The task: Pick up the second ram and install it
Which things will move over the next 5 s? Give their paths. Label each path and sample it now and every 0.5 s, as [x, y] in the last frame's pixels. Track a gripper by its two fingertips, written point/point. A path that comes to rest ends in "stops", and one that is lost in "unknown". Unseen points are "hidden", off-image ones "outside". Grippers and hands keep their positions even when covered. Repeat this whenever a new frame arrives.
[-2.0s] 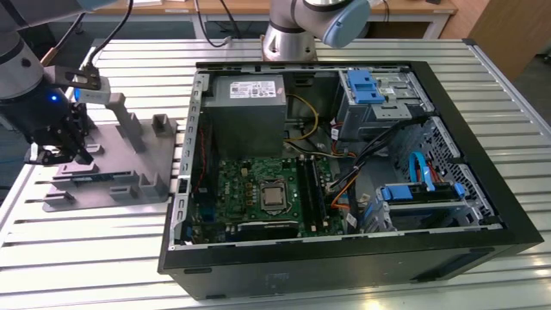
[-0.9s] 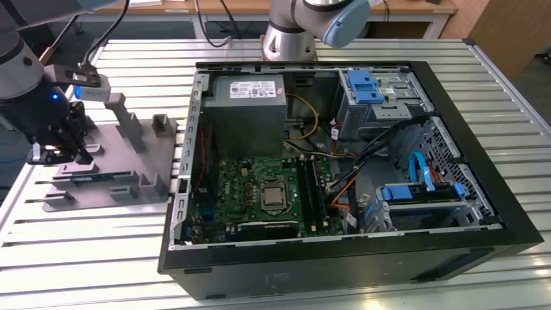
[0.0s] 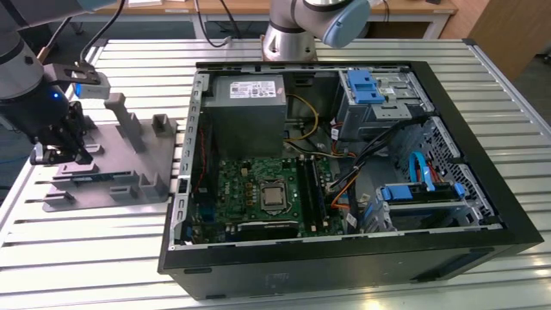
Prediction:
gripper: [87, 163]/[87, 163] [87, 163]/[87, 163] [87, 163]/[87, 163] [88, 159]/[86, 167] [89, 157]/[85, 169] [90, 159]/[86, 171] [91, 163]/[88, 175] [93, 167]/[91, 179] [96, 170]/[94, 182] stops

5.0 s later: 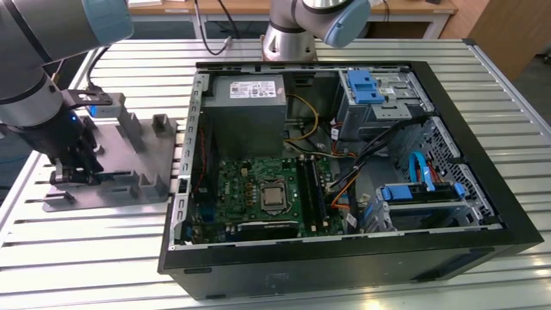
dark RAM stick: [95, 178] [95, 178] [93, 178] [93, 177] [93, 177] [92, 176] [91, 173] [88, 170] [85, 166] [84, 163] [83, 162]
gripper: [99, 173]/[96, 185] [98, 175]/[97, 182] [98, 178]/[97, 180] [98, 178]/[98, 180] [98, 178]/[98, 180] [98, 177]/[97, 179] [95, 174]/[95, 176] [93, 170]/[92, 172] [91, 168]/[91, 169] [90, 165]/[89, 167] [88, 163]/[88, 165]

